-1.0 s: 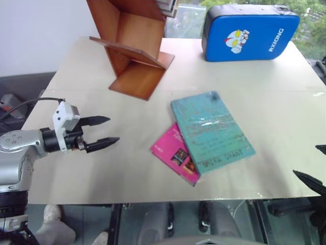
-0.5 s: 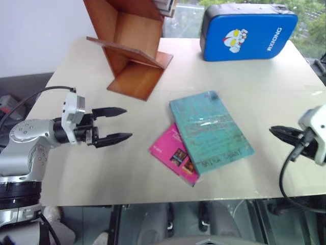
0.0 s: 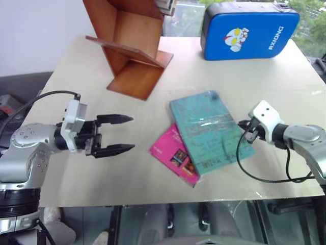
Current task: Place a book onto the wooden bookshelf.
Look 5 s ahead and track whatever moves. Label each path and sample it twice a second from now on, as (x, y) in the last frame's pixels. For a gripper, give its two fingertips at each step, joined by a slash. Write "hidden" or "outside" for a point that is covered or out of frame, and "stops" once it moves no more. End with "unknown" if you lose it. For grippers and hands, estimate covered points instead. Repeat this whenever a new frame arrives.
teal paperback book: (210, 130) (188, 131) (180, 132) (179, 133) (180, 132) (184, 133) (179, 124) (193, 61) (196, 14) (142, 35) (142, 46)
left gripper: (133, 119)/(135, 145) (129, 120)/(132, 145) (132, 130)/(138, 141) (144, 135)/(148, 135) (163, 135)/(168, 126) (167, 134)/(170, 129) (160, 125)/(164, 120) (173, 78)/(177, 74) (164, 23)/(168, 20) (138, 43)/(140, 34) (141, 52)/(144, 42)
right gripper: (236, 126)/(238, 123) (214, 126)/(215, 122) (221, 125)/(226, 119) (225, 159)/(238, 133) (219, 158)/(231, 129) (218, 158)/(231, 129) (221, 158)/(234, 131) (241, 127)/(262, 102) (278, 85)/(310, 55) (283, 102)/(312, 73) (272, 113)/(301, 80)

